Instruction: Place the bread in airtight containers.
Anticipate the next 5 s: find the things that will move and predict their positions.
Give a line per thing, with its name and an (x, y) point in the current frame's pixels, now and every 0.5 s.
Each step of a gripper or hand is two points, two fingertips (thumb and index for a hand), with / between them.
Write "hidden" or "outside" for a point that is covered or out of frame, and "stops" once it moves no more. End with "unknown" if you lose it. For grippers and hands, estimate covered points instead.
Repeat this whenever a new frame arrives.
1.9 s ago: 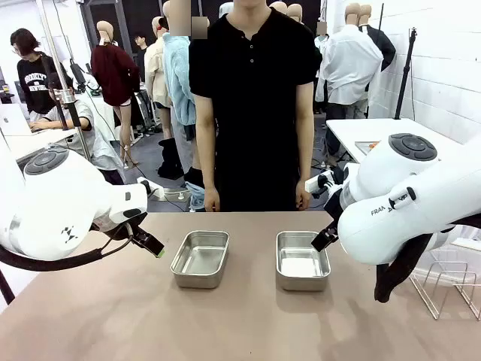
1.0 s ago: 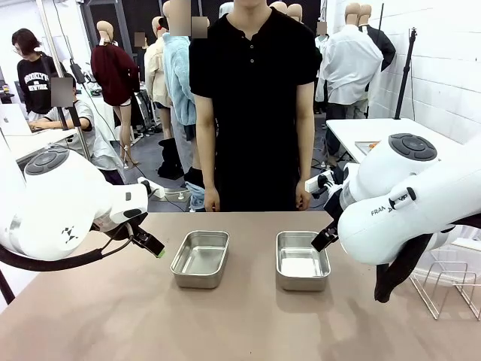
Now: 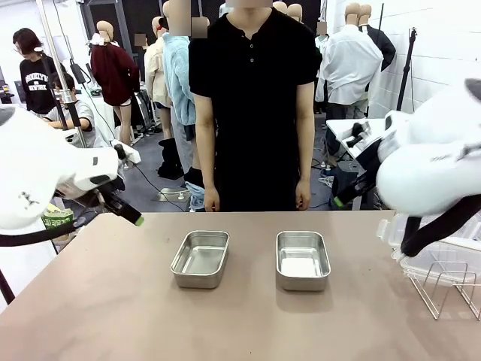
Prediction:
flat metal tray: hidden (399, 154) (399, 154) (399, 154) (399, 154) (399, 154) (399, 154) (399, 154) (398, 154) (397, 151) (394, 143)
metal tongs: hidden (404, 160) (404, 160) (404, 160) (404, 160) (404, 160) hidden hidden hidden hidden (403, 150)
golden croissant: hidden (383, 146) (383, 146) (383, 146) (383, 146) (383, 146) (383, 146) (383, 146) (383, 146) (383, 143) (386, 135)
hand on the left: (218, 211)/(211, 216) (218, 211)/(211, 216) (218, 211)/(211, 216) (218, 211)/(211, 216) (222, 211)/(216, 216) (226, 211)/(220, 217) (285, 192)/(280, 199) (357, 168)/(353, 177) (403, 154)/(399, 164) (406, 154)/(401, 164) (404, 154)/(396, 163)
hand on the right: (298, 207)/(302, 211) (298, 207)/(302, 211) (298, 207)/(302, 211) (298, 207)/(302, 211) (300, 204)/(303, 208) (302, 201)/(305, 205) outside outside outside (361, 138)/(359, 143) (377, 128)/(374, 131)
robot's left gripper: (141, 224)/(118, 209) (120, 199)/(100, 187) stops
robot's right gripper: (364, 187)/(338, 202) (397, 166)/(374, 177) (397, 169)/(375, 180) stops

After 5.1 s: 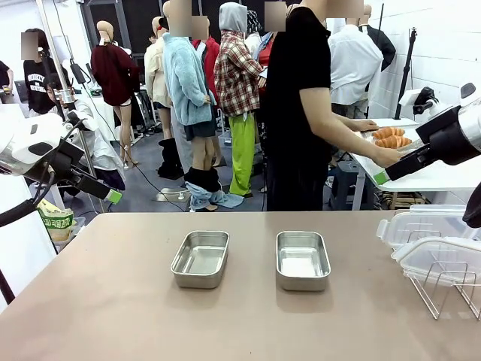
flat metal tray: (394, 141) (381, 146) (326, 164) (291, 163) (263, 162) stops
metal tongs: (403, 150) (378, 153) (292, 160) (255, 159) (226, 158) stops
golden croissant: (393, 142) (379, 143) (310, 155) (277, 155) (250, 155) stops
golden croissant: (388, 133) (389, 136) (340, 153) (309, 153) (283, 153) stops
hand on the left: (404, 154)/(395, 163) (368, 158)/(364, 165) (268, 160)/(264, 168) (232, 160)/(227, 166) (205, 159)/(198, 164) (205, 159)/(199, 164) (205, 159)/(199, 163) (204, 159)/(198, 163) (205, 157)/(199, 161) stops
hand on the right: (377, 128)/(374, 131) (387, 130)/(390, 132) (367, 150)/(373, 149) (340, 151)/(347, 151) (319, 152)/(327, 153) (320, 153)/(328, 155) (320, 155)/(328, 157) (318, 156)/(326, 158) (316, 154)/(324, 157) stops
robot's left gripper: (117, 200)/(98, 188) (117, 200)/(98, 188) (117, 200)/(98, 188) (117, 200)/(98, 188) (117, 200)/(98, 188) (117, 200)/(98, 188) (117, 200)/(98, 188) (133, 202)/(113, 191) (174, 214)/(149, 213) (181, 224)/(154, 225) (186, 234)/(160, 234)
robot's right gripper: (400, 168)/(378, 179) (400, 168)/(378, 179) (400, 168)/(378, 179) (400, 168)/(378, 179) (400, 168)/(378, 179) (400, 168)/(378, 179) (400, 168)/(378, 179) (384, 169)/(361, 179) (346, 181)/(316, 187) (350, 223)/(318, 228) (342, 247)/(310, 250)

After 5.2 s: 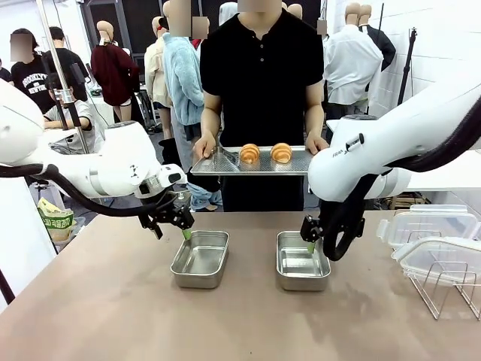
stainless steel container: (200, 259) (200, 259) (200, 259) (200, 259) (200, 259) (198, 259) (194, 259) (190, 252) (185, 237) (175, 207) (176, 204)
stainless steel container: (302, 261) (302, 261) (302, 261) (302, 261) (302, 261) (305, 261) (309, 260) (310, 256) (313, 243) (323, 204) (324, 197)
robot's left gripper: (189, 238)/(163, 238) (190, 242)/(163, 241) (191, 244)/(163, 242) (191, 249)/(163, 247) (192, 254)/(164, 252) (187, 256)/(171, 255) (180, 258)/(178, 258) (179, 257)/(179, 257) (170, 234)/(169, 234) (160, 206)/(158, 206) (161, 204)/(160, 204)
robot's right gripper: (343, 250)/(310, 251) (342, 249)/(310, 250) (345, 252)/(312, 251) (343, 256)/(310, 255) (345, 259)/(314, 258) (337, 261)/(324, 261) (330, 260)/(329, 260) (330, 260)/(329, 260) (336, 240)/(334, 240) (347, 200)/(345, 200) (347, 196)/(345, 196)

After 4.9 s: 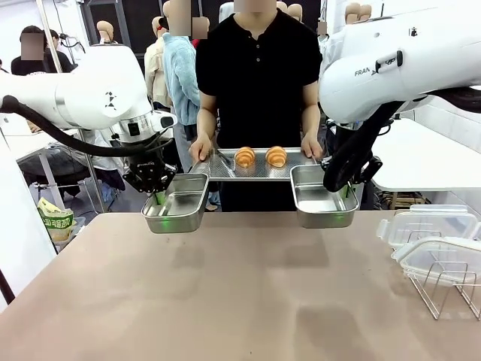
flat metal tray: (255, 164) (255, 164) (256, 163) (256, 167) (258, 171) (261, 168) (265, 172) (267, 171) (268, 171) (261, 166) (244, 158)
metal tongs: (220, 160) (220, 159) (220, 157) (220, 149) (239, 139) (245, 137) (274, 127) (297, 150) (287, 147) (249, 120) (225, 151)
golden croissant: (244, 157) (245, 157) (245, 156) (244, 160) (245, 162) (256, 150) (292, 145) (311, 177) (316, 194) (317, 199) (317, 199)
golden croissant: (276, 156) (276, 155) (277, 155) (277, 158) (279, 160) (281, 158) (283, 161) (288, 160) (288, 160) (280, 156) (265, 150)
hand on the left: (202, 159)/(196, 162) (212, 156)/(201, 161) (222, 154)/(206, 159) (225, 147)/(209, 153) (239, 130)/(226, 140) (242, 121)/(231, 134) (265, 104)/(254, 121) (292, 122)/(278, 139) (282, 126)/(268, 140) (241, 111)/(228, 123) (217, 143)/(208, 151)
hand on the right: (309, 156)/(318, 159) (309, 155)/(319, 158) (310, 155)/(319, 157) (309, 156)/(318, 158) (309, 157)/(317, 159) (313, 156)/(322, 158) (315, 157)/(324, 159) (319, 156)/(327, 158) (319, 155)/(328, 157) (312, 153)/(321, 155) (296, 150)/(304, 151)

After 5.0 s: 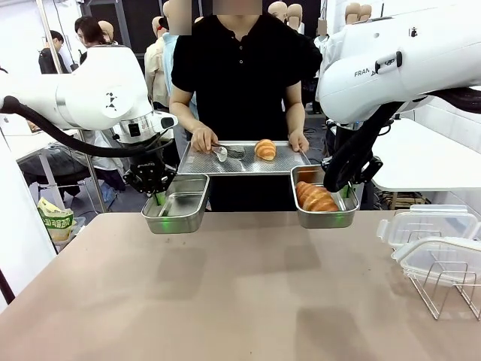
stainless steel container: (324, 197) (324, 197) (324, 202) (323, 224) (322, 250) (324, 261) (325, 267) (325, 268) stops
flat metal tray: (244, 158) (248, 157) (257, 156) (261, 156) (258, 156) stops
metal tongs: (225, 151) (227, 150) (234, 150) stops
golden croissant: (317, 199) (317, 199) (317, 205) (315, 226) (315, 253) (318, 264) (319, 269) stops
golden croissant: (265, 150) (268, 148) (279, 148) (282, 148) (279, 149) stops
hand on the left: (217, 143)/(208, 151) (221, 142)/(211, 150) (215, 143)/(204, 151) (207, 146)/(197, 153) (204, 149)/(196, 153) stops
hand on the right: (296, 150)/(304, 151) (300, 148)/(309, 150) (311, 148)/(320, 150) (314, 149)/(323, 151) (311, 150)/(320, 151) stops
robot's right gripper: (347, 196)/(345, 196) (347, 196)/(345, 196) (347, 197)/(345, 197) (344, 228)/(342, 228) (341, 249)/(340, 249) (345, 261)/(343, 261) (346, 265)/(344, 265) (355, 263)/(336, 263) (363, 257)/(329, 258) stops

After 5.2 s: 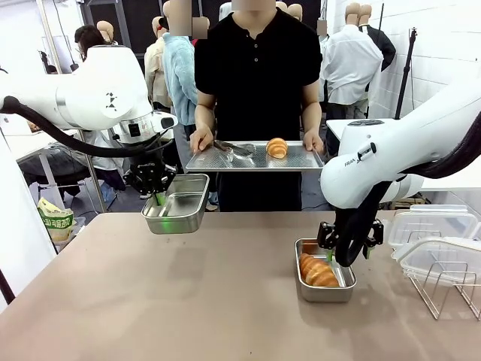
flat metal tray: (256, 156) (254, 156) (254, 156) (253, 155) (250, 156) (242, 157) (229, 157) (227, 162) (233, 163) (242, 165) (251, 168)
metal tongs: (232, 149) (231, 149) (230, 149) (230, 149) (229, 149) (233, 144) (241, 132) (243, 141) (230, 129) (209, 144) (187, 160)
golden croissant: (277, 148) (276, 148) (275, 148) (275, 148) (273, 148) (264, 149) (251, 151) (249, 153) (238, 139) (211, 170) (184, 200)
hand on the left: (202, 147)/(195, 152) (203, 147)/(195, 152) (203, 146)/(195, 151) (203, 146)/(195, 151) (213, 145)/(202, 151) (232, 136)/(218, 145) (244, 121)/(229, 132) (246, 127)/(231, 137) (231, 118)/(221, 130) (213, 132)/(199, 144) (195, 147)/(177, 159)
hand on the right: (309, 149)/(318, 150) (308, 149)/(318, 151) (308, 149)/(317, 151) (308, 149)/(317, 150) (306, 149)/(315, 151) (298, 151)/(306, 154) (286, 154)/(293, 159) (283, 154)/(290, 159) (288, 155)/(296, 159) (295, 155)/(303, 158) (301, 155)/(310, 156)
robot's right gripper: (364, 258)/(329, 259) (370, 234)/(334, 234) (384, 204)/(346, 204) (385, 195)/(347, 193) stops

